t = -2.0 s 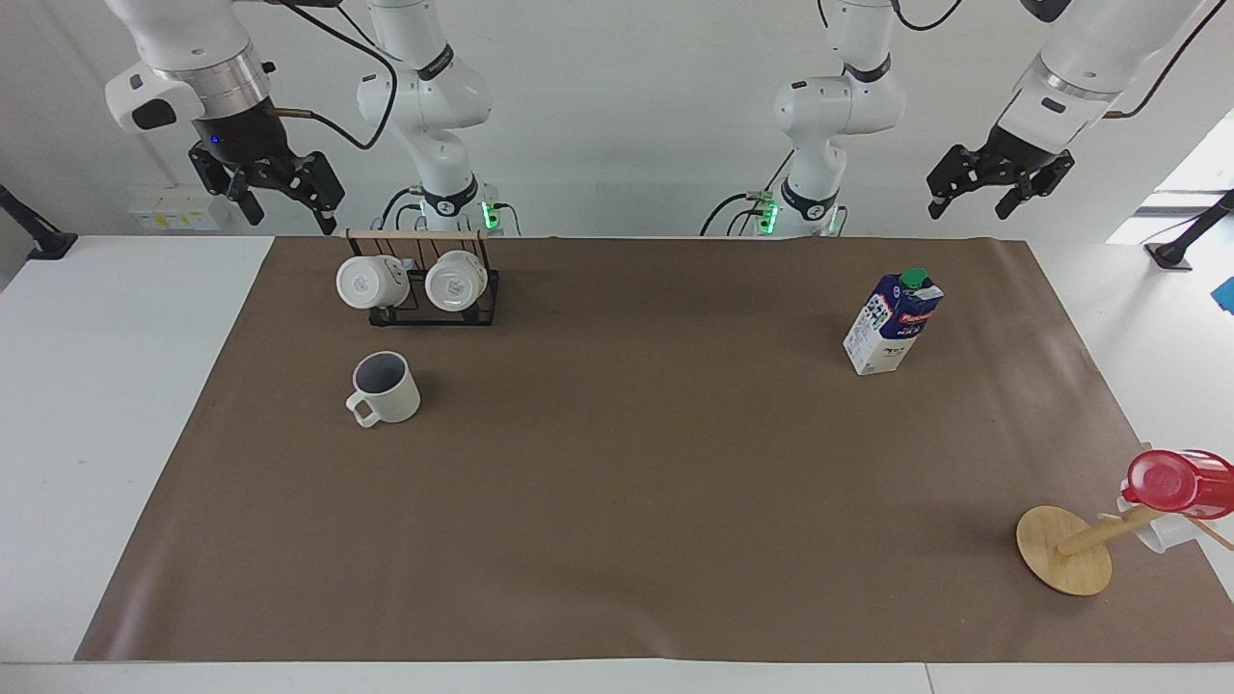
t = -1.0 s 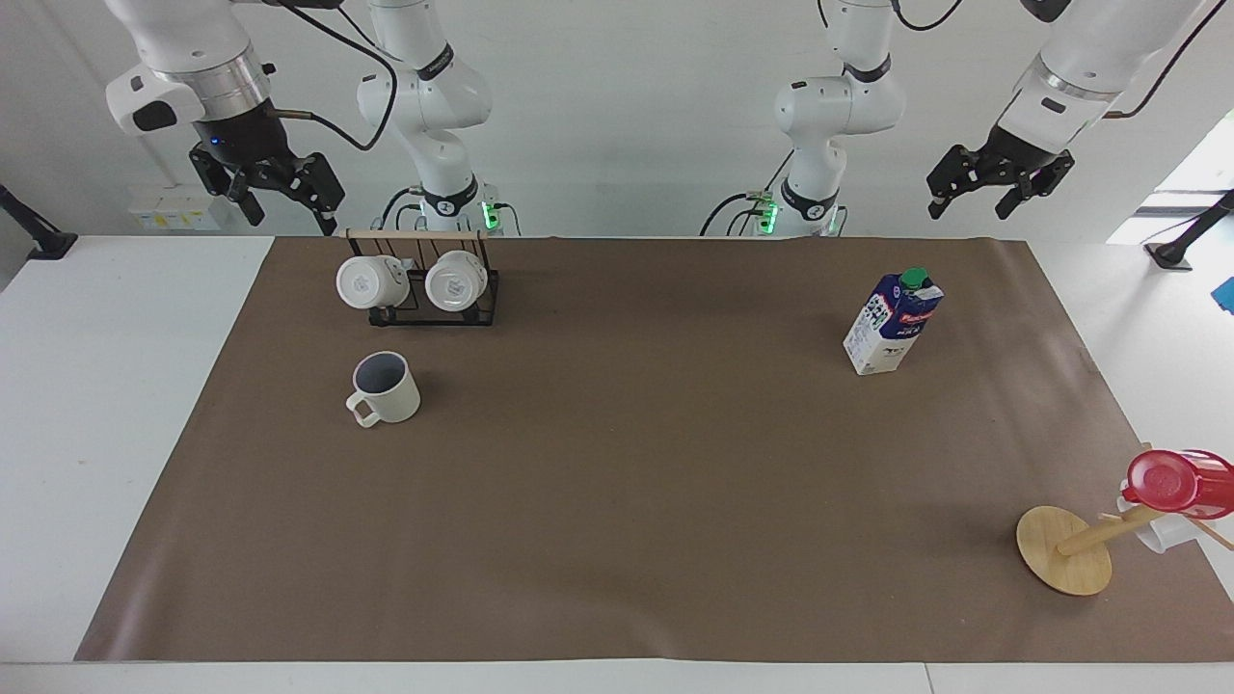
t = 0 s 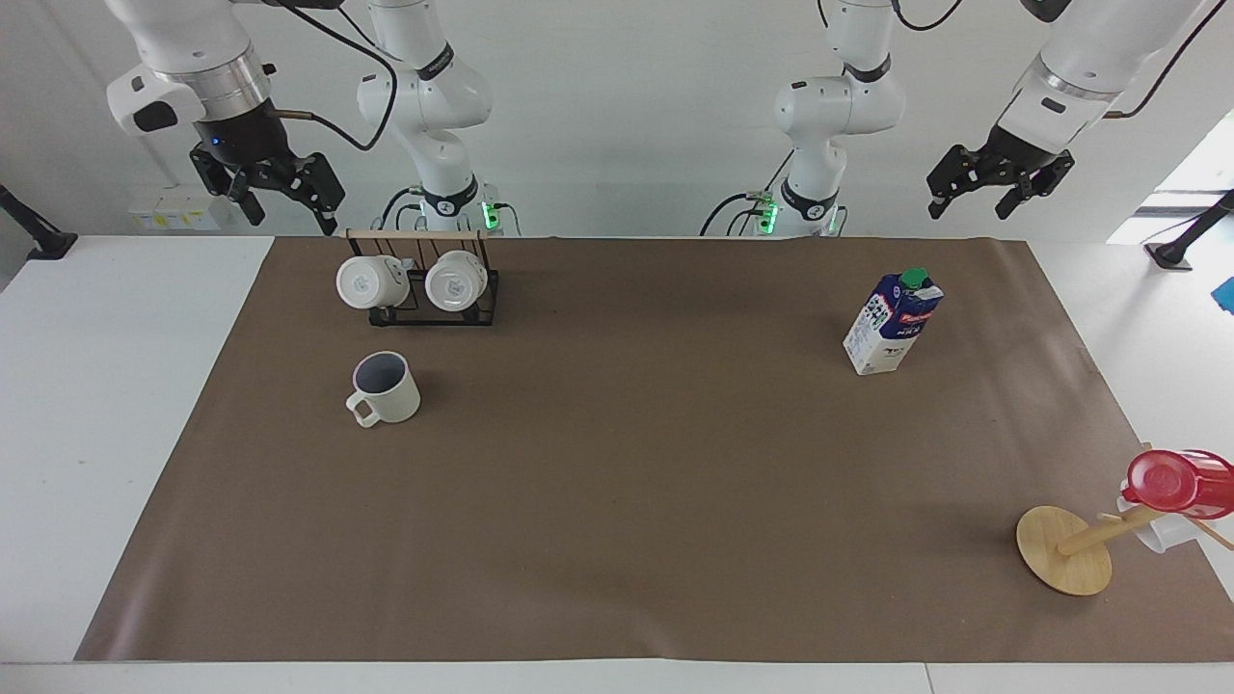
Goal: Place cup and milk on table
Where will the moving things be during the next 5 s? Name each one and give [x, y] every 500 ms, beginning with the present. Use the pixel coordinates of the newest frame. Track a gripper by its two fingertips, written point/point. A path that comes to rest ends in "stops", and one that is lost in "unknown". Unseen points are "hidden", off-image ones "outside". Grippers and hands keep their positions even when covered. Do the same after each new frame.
robot's right gripper: [259, 218]/[328, 229] [259, 218]/[328, 229] [259, 218]/[328, 229] [259, 219]/[328, 229] [260, 215]/[329, 225] [257, 211]/[326, 222] [264, 224]/[332, 234] [297, 270]/[361, 280] [343, 328]/[400, 340] [365, 360]/[417, 374] [373, 373]/[423, 388]

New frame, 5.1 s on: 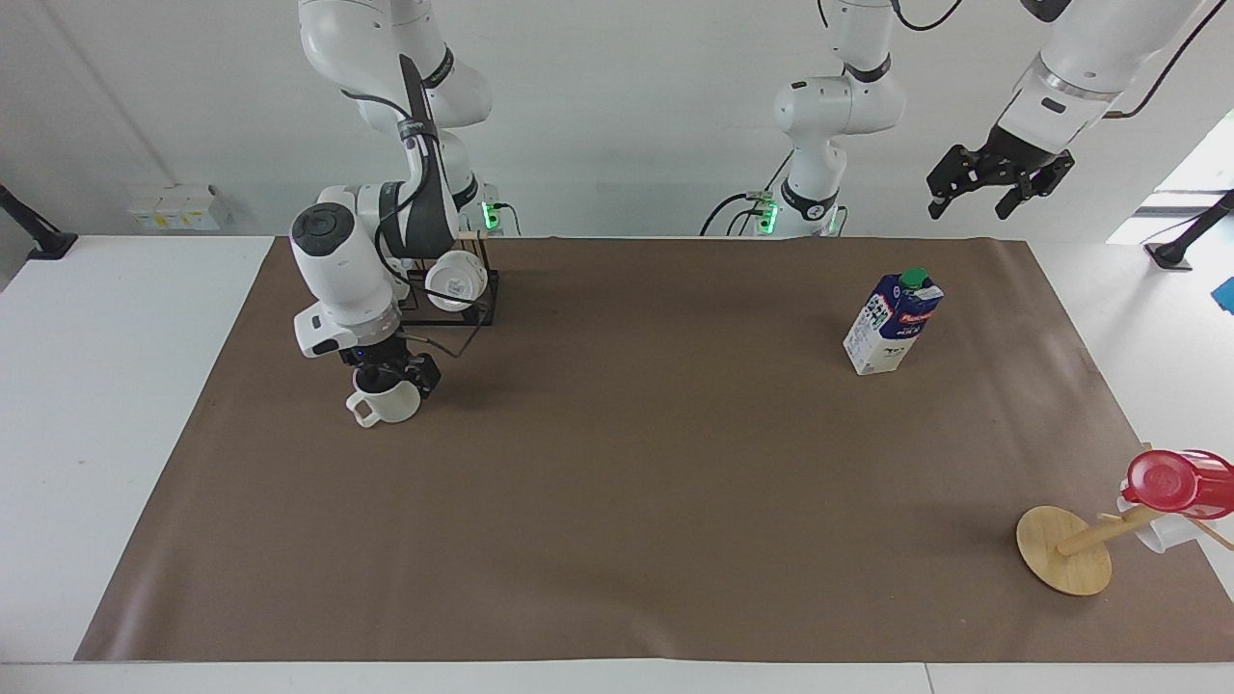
white mug: [386, 387] [386, 387] [386, 387] [379, 395] [395, 396] [467, 384] [534, 370] [580, 365] [607, 367] stops
robot's left gripper: [940, 213]/[1002, 212] [940, 213]/[1002, 212] [940, 213]/[1002, 212] [940, 213]/[1002, 212] [940, 213]/[1002, 212] [940, 213]/[1002, 212] [940, 213]/[1002, 212] [939, 213]/[1002, 212] [941, 213]/[1003, 212] [938, 218]/[999, 217] [919, 261]/[977, 260]
robot's right gripper: [373, 376]/[422, 391] [376, 381]/[422, 397] [389, 388]/[414, 396] [397, 398]/[399, 399] [407, 399]/[409, 400] [478, 392]/[480, 393] [558, 373]/[561, 375] [615, 366]/[617, 367] [625, 372]/[627, 373] [625, 373]/[627, 374] [615, 363]/[647, 376]

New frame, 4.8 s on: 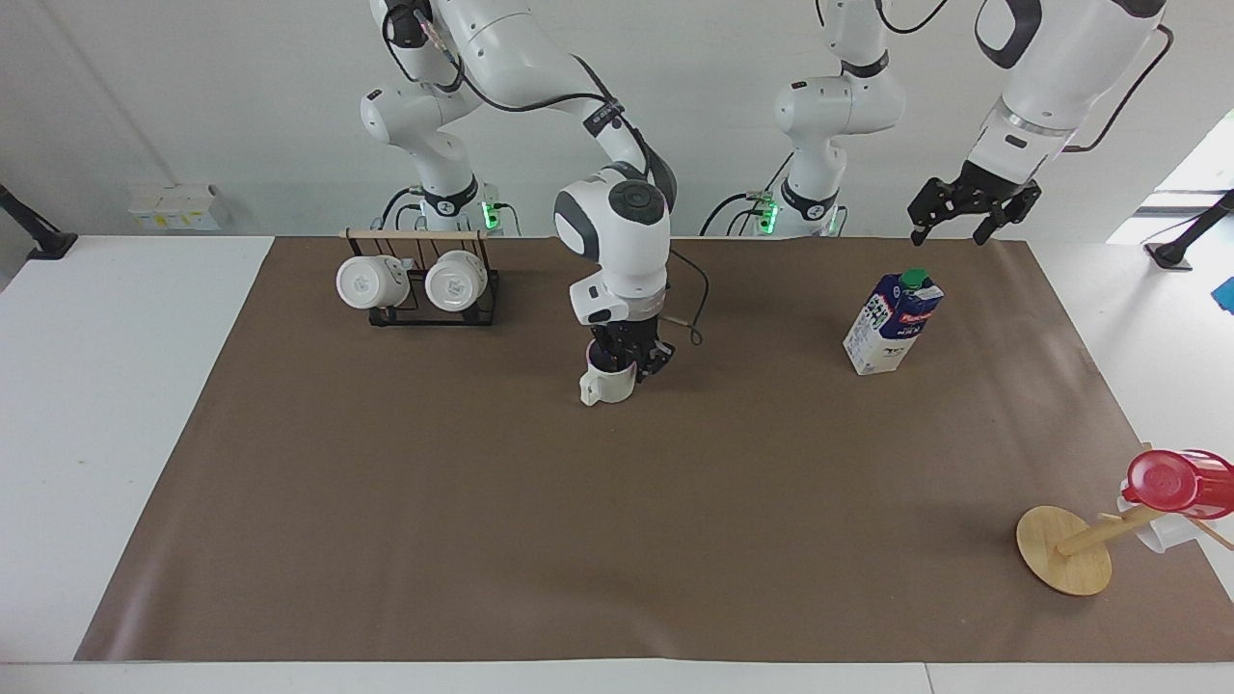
blue and white milk carton: [893, 322] [893, 322] [893, 322] [893, 322] [893, 322] [891, 322] [887, 321] [850, 316] [765, 323] [715, 346] [702, 349]
robot's left gripper: [922, 240]/[981, 239] [915, 288]/[971, 288] [900, 311]/[954, 312] [897, 310]/[951, 311] [894, 307]/[948, 307] [898, 307]/[936, 308] [899, 306]/[934, 307] [856, 294]/[892, 294] [754, 302]/[789, 302] [713, 330]/[749, 329] [696, 335]/[733, 334]
robot's right gripper: [619, 369]/[636, 376] [596, 354]/[647, 370] [525, 326]/[580, 341] [442, 319]/[499, 336] [374, 292]/[431, 309] [312, 285]/[369, 299] [277, 269]/[342, 278] [253, 234]/[324, 243] [258, 225]/[329, 233] stops

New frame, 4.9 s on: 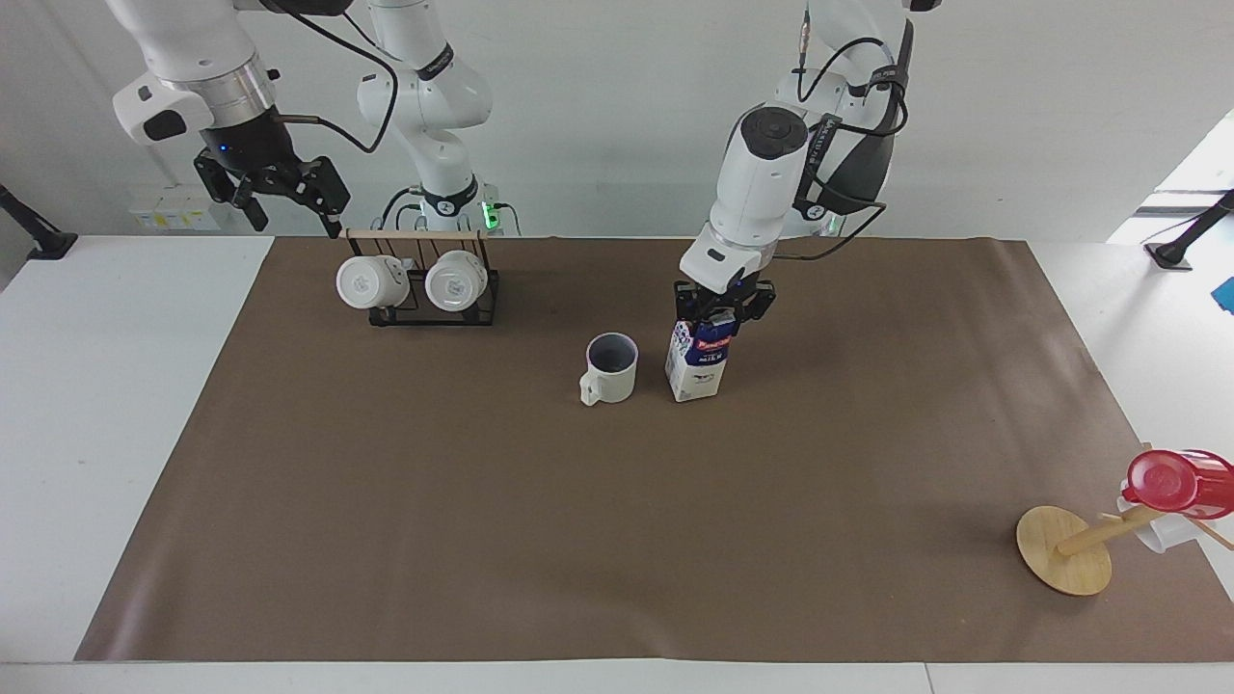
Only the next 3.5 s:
robot's left gripper: [696, 335]/[732, 334] [698, 337]/[735, 336] [696, 336]/[737, 337] [694, 330]/[751, 333] [760, 299]/[822, 297] [896, 258]/[963, 258] [930, 234]/[998, 236] [937, 233]/[1005, 235]

